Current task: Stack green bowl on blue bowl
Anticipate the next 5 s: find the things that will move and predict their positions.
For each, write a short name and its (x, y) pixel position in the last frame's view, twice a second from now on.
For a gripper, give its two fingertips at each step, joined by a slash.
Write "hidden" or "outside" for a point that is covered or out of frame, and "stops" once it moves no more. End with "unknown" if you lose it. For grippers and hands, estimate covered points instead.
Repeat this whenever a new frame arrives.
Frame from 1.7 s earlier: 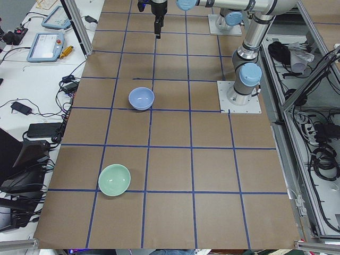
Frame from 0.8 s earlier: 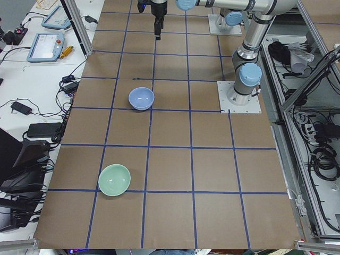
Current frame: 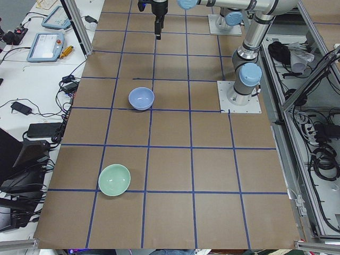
robot's left gripper: (159, 40)/(161, 30) (155, 56)/(159, 45) (151, 80)/(158, 67) (145, 106)/(156, 94) (139, 133)/(153, 122) (128, 155)/(145, 148) (128, 168)/(146, 164) (126, 176)/(144, 172) (126, 177)/(143, 174) (125, 179)/(142, 176) (126, 179)/(141, 176)

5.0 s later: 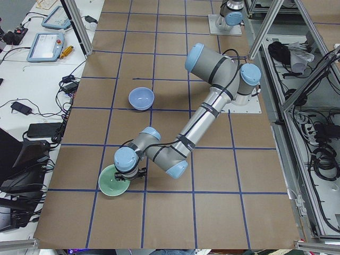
green bowl: (114, 180) (114, 180) (114, 180) (115, 180) (115, 181) (116, 181) (116, 181) (115, 181) (115, 167) (116, 139) (116, 111)
robot's left gripper: (126, 179)/(141, 176) (125, 180)/(140, 177) (125, 180)/(140, 177) (126, 180)/(138, 178) (131, 179)/(133, 179) (132, 179)/(132, 179) (132, 179)/(132, 179) (131, 179)/(132, 179) (128, 173)/(129, 173) (123, 145)/(124, 145) (133, 111)/(134, 111)

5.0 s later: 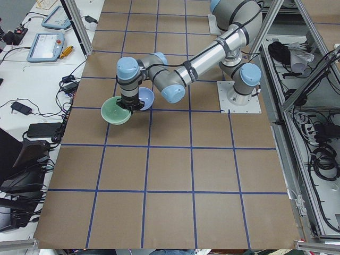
green bowl: (116, 110) (133, 94) (139, 88) (138, 89) (139, 91) (140, 94) stops
robot's left gripper: (133, 110)/(134, 110) (147, 92)/(148, 92) (155, 90)/(156, 90) (152, 91)/(153, 91) (150, 94)/(151, 94) (144, 91)/(156, 93) (142, 74)/(158, 73) (148, 53)/(161, 45) (154, 45)/(161, 36) (159, 42)/(161, 31) (161, 40)/(162, 30)

